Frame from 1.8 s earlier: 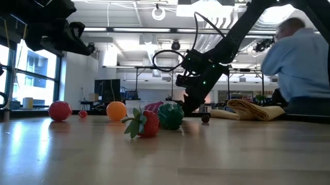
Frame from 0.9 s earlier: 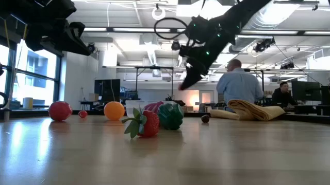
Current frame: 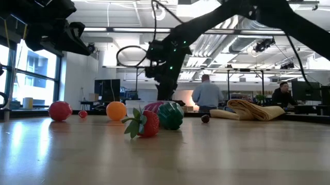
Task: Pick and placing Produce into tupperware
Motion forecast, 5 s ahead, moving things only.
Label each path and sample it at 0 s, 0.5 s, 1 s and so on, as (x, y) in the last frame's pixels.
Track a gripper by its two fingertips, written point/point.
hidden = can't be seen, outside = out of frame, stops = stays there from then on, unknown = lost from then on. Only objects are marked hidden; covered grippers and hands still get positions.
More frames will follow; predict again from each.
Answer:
robot's right gripper: (158, 107)/(159, 107) (159, 112)/(160, 112) (159, 112)/(160, 112) (160, 99)/(161, 100) (177, 73)/(179, 74) (202, 88)/(207, 90) (205, 106)/(213, 109) (203, 115)/(211, 117) (201, 121)/(209, 123) (198, 121)/(206, 123) (200, 123)/(208, 124)

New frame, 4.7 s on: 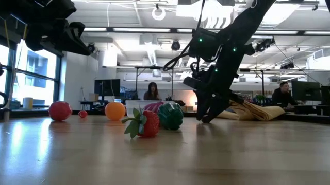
small dark brown fruit: (205, 119) (205, 119) (205, 119) (192, 92) (174, 57) (162, 72) hidden hidden hidden hidden hidden
robot's right gripper: (198, 122)/(207, 124) (202, 123)/(208, 125) (204, 124)/(208, 125) (199, 109)/(203, 110) (169, 58)/(171, 59) (159, 68)/(161, 69) (148, 107)/(150, 107) (153, 109)/(154, 109) (154, 109)/(155, 110) (155, 108)/(157, 108) (163, 75)/(166, 75)

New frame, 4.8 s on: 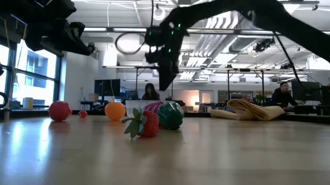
green toy vegetable: (170, 116) (170, 116) (170, 116) (170, 116) (170, 116) (170, 116) (172, 117) (172, 117) (172, 117) (173, 116) (178, 101)
robot's right gripper: (161, 90)/(163, 91) (173, 68)/(176, 68) (186, 75)/(195, 77) (186, 84)/(197, 88) (173, 96)/(193, 104) (163, 108)/(185, 115) (157, 117)/(179, 124) (159, 118)/(179, 124) (162, 120)/(179, 125) (163, 120)/(178, 124) (171, 104)/(182, 108)

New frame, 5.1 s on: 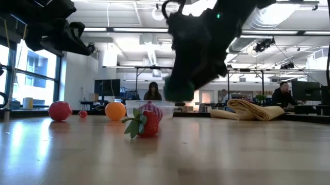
green toy vegetable: (179, 89) (168, 48) (162, 71) (156, 94) (155, 105) (156, 108) stops
robot's right gripper: (171, 93)/(181, 98) (162, 49)/(170, 54) (152, 63)/(159, 66) (144, 98)/(150, 99) (149, 106)/(154, 107) (152, 110)/(157, 110) (152, 110)/(157, 110) (150, 105)/(155, 105) (159, 72)/(165, 73) (168, 87)/(174, 83) (183, 92)/(186, 91)

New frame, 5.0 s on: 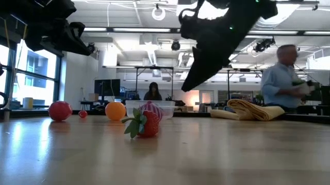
purple striped onion: (151, 113) (150, 113) (150, 113) (149, 113) (143, 113) (140, 113) (140, 113) (140, 113) (140, 113) (139, 113) (146, 87)
robot's right gripper: (183, 92)/(186, 91) (175, 105)/(176, 106) (165, 111)/(165, 111) (154, 110)/(155, 111) (147, 115)/(149, 116) (145, 115)/(148, 116) (142, 122)/(145, 122) (138, 117)/(140, 117) (137, 118)/(139, 119) (137, 118)/(140, 120) (137, 110)/(139, 112)

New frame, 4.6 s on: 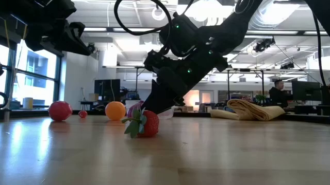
purple striped onion: (139, 113) (147, 81) (155, 49) (154, 72) (154, 96) (154, 103) (153, 103) (149, 96) (150, 100) (152, 105) (152, 107)
robot's right gripper: (137, 118)/(140, 120) (137, 99)/(139, 102) (149, 49)/(154, 54) (150, 70)/(156, 73) (147, 100)/(154, 102) (147, 103)/(154, 105) (149, 105)/(152, 105) (143, 98)/(147, 98) (149, 107)/(152, 107) stops

